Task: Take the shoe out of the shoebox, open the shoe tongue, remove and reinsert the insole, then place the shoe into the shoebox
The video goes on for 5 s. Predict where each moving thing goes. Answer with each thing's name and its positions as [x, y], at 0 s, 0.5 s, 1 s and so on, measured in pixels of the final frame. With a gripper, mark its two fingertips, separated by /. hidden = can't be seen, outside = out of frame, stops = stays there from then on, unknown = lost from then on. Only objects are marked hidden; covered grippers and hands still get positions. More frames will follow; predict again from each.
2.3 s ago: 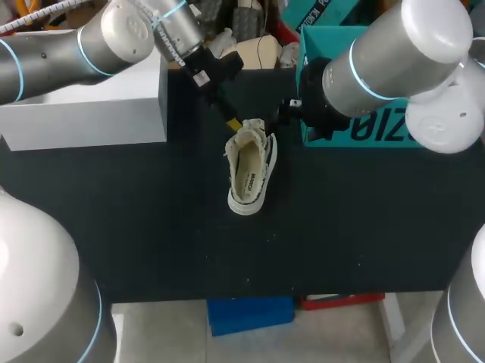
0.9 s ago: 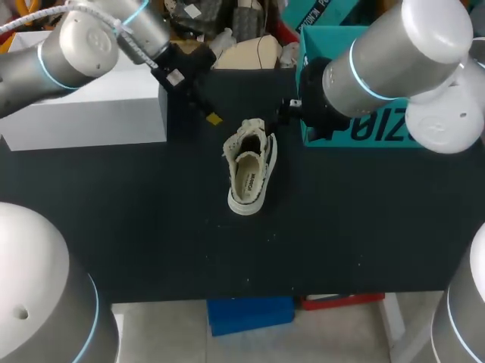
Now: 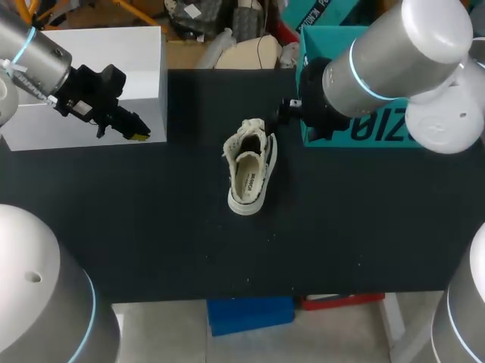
black and white canvas sneaker: [252, 164] [252, 164] [252, 164] [252, 164] [252, 164] [252, 164] [252, 163] [253, 162] [253, 160] [268, 132] [292, 86]
robot's left gripper: [148, 134]/[148, 136] [148, 126]/[146, 149] stops
robot's right gripper: [268, 132]/[305, 137] [269, 134]/[307, 135] [259, 137]/[277, 137] [250, 155]/[267, 154] [261, 158]/[278, 157] [268, 156]/[285, 155] [265, 156]/[281, 156] [263, 166]/[278, 166] [270, 167]/[271, 167] [280, 146]/[281, 146] [307, 81]/[308, 81]

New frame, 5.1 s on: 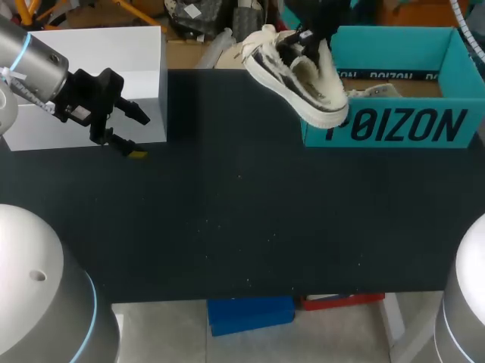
black and white canvas sneaker: [297, 76] [306, 61] [336, 61] [383, 37] [399, 30] [389, 48] [380, 65] [374, 78] [372, 80] stops
robot's right gripper: [313, 67]/[313, 67] [317, 50]/[317, 50] [339, 50]/[339, 50] [385, 23]/[384, 22] [402, 17]/[402, 17] [389, 38]/[389, 38] [379, 61]/[379, 61] [373, 73]/[373, 71] [375, 67]/[375, 65] [378, 50]/[378, 45] [347, 49]/[347, 40]

